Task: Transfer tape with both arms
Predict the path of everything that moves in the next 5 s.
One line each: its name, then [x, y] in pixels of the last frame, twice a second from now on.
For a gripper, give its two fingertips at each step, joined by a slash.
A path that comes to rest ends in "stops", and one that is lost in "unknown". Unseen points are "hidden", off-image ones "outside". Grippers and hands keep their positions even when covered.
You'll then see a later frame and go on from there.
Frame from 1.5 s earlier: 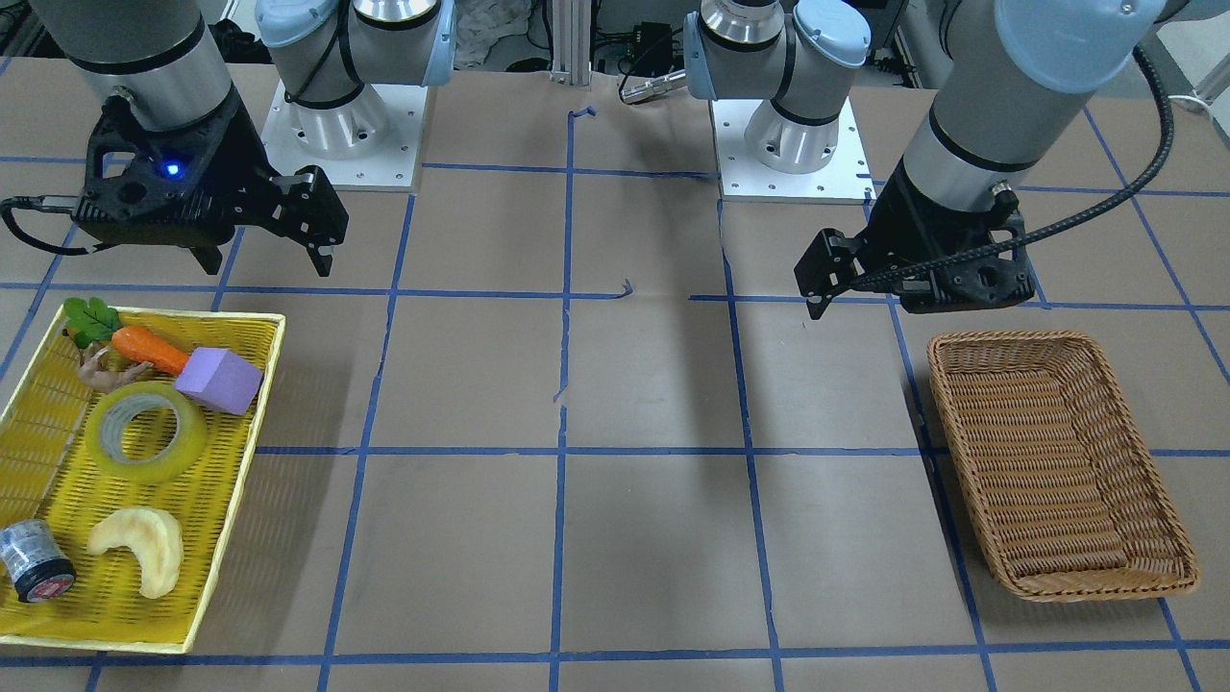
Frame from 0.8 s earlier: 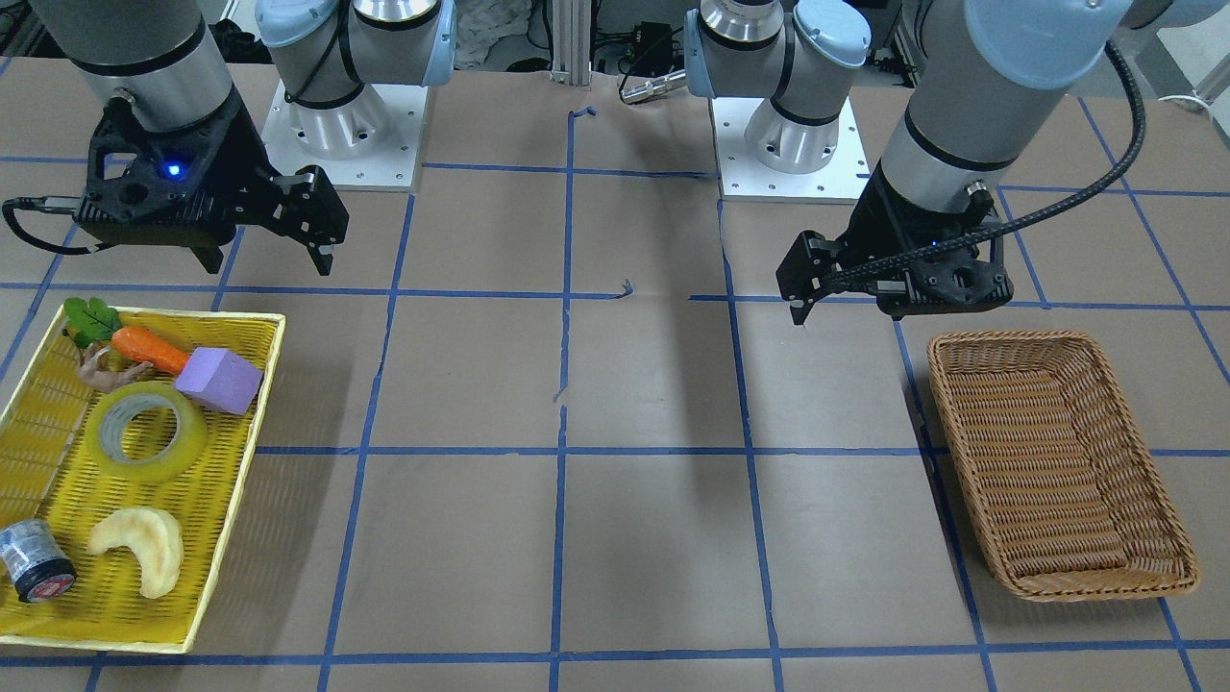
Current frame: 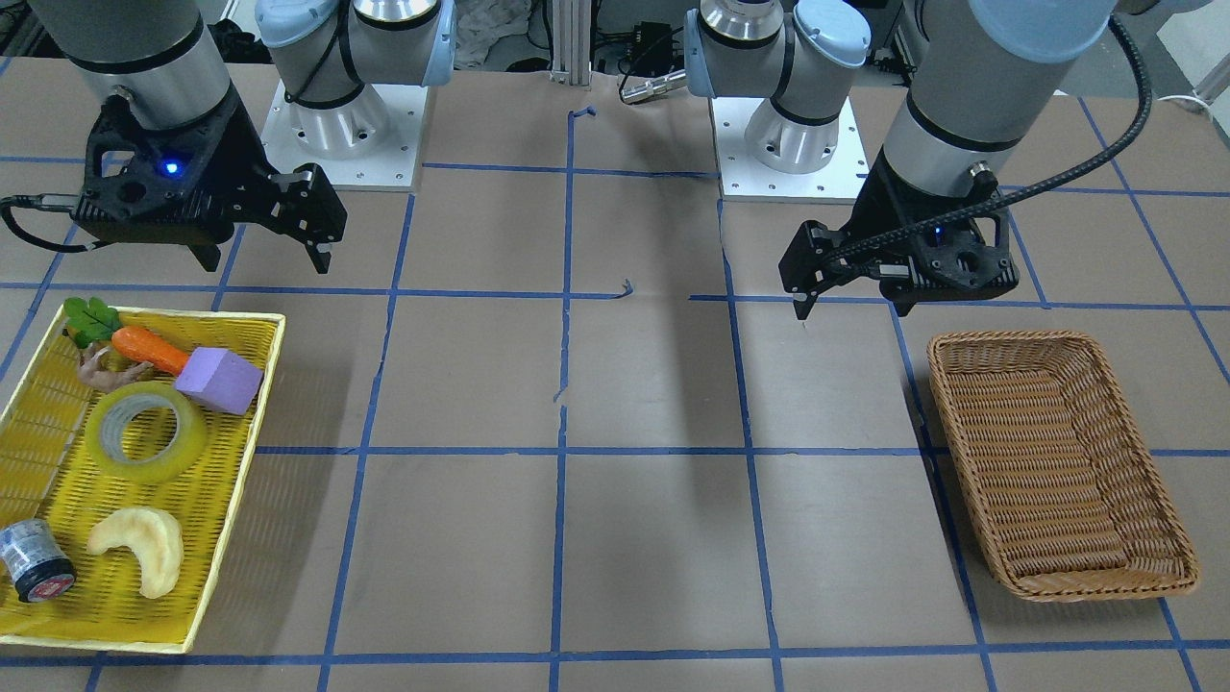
yellow tape roll: [146, 431] [146, 431] [146, 431] [146, 431] [146, 431] [145, 431] [144, 431] [216, 439] [344, 454] [472, 469] [551, 473]
robot's left gripper: [891, 312]/[801, 314] [871, 314]/[781, 312] [858, 313]/[767, 309] [862, 317]/[771, 314] [861, 318]/[770, 314] [862, 321]/[771, 317] [865, 321]/[774, 317] stops
robot's right gripper: [318, 265]/[217, 263] [315, 264]/[213, 262] [314, 265]/[211, 263] [213, 300]/[110, 291] [129, 390]/[35, 397] [136, 435]/[54, 446] [115, 440]/[90, 443] [70, 463]/[49, 467] [167, 506]/[145, 510] [430, 490]/[412, 493] [533, 471]/[517, 473]

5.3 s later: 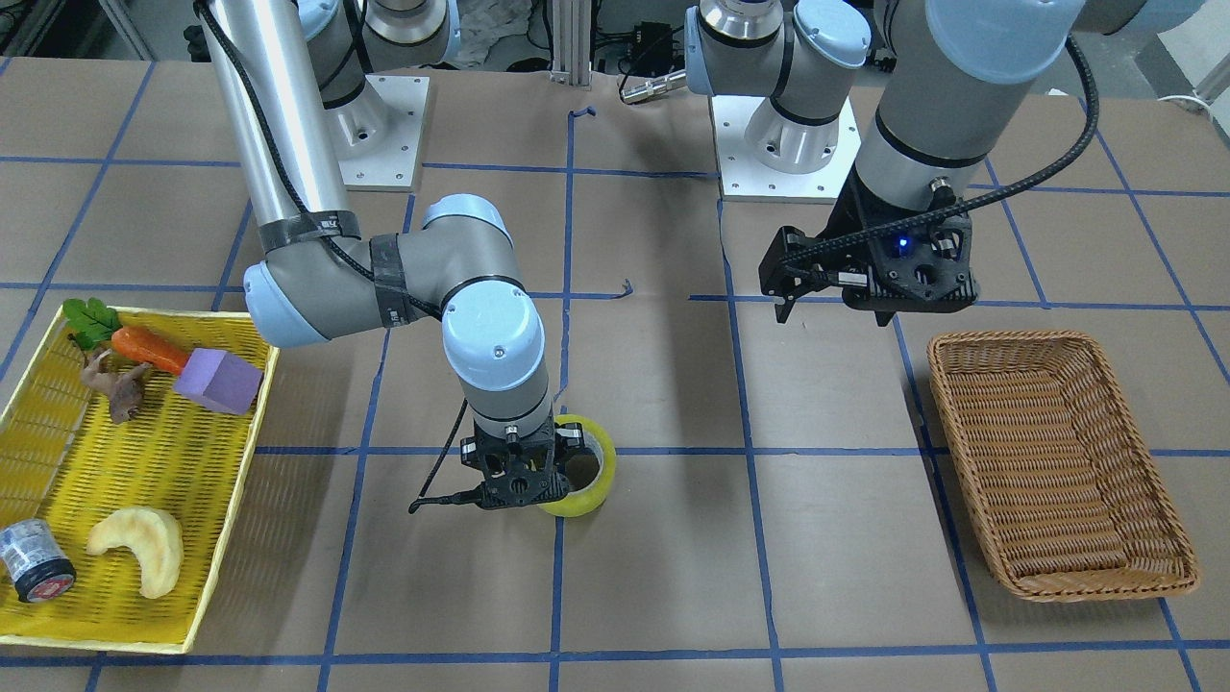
yellow tape roll: [569, 467] [569, 467] [569, 467] [569, 467] [569, 467] [569, 467] [569, 467] [603, 464] [687, 455] [824, 441] [961, 426]
robot's left gripper: [873, 319]/[783, 316] [873, 319]/[783, 316] [862, 324]/[772, 321] [789, 355]/[707, 350] [704, 396]/[629, 394] [659, 450]/[589, 451] [636, 462]/[570, 462] [619, 465]/[602, 464] [710, 462]/[692, 462] [895, 449]/[876, 450] [1060, 427]/[1043, 428]
robot's right gripper: [541, 466]/[524, 468] [557, 453]/[504, 461] [522, 391]/[433, 399] [410, 305]/[309, 308] [379, 282]/[275, 285] [373, 280]/[267, 283] [372, 268]/[266, 271] stops

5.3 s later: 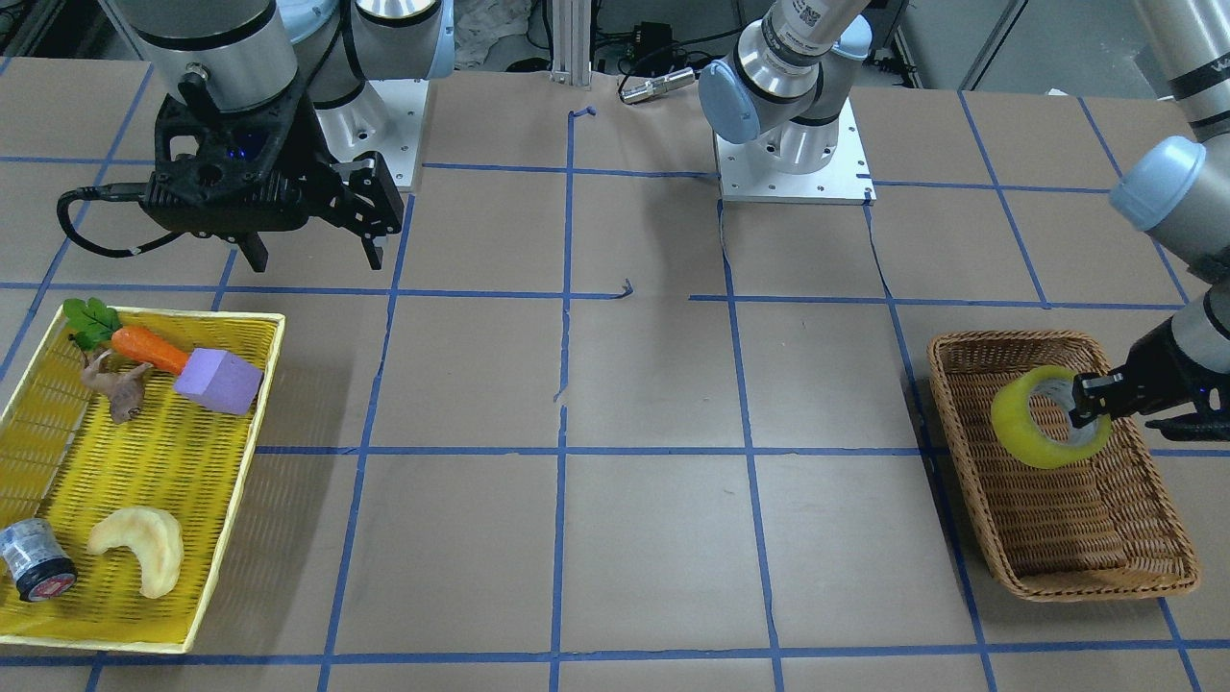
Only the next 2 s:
robot's left gripper: [1088, 422]/[1072, 422] [1097, 434]/[1067, 434] [1132, 432]/[1062, 439] [1014, 405]/[938, 417] [848, 335]/[766, 342]

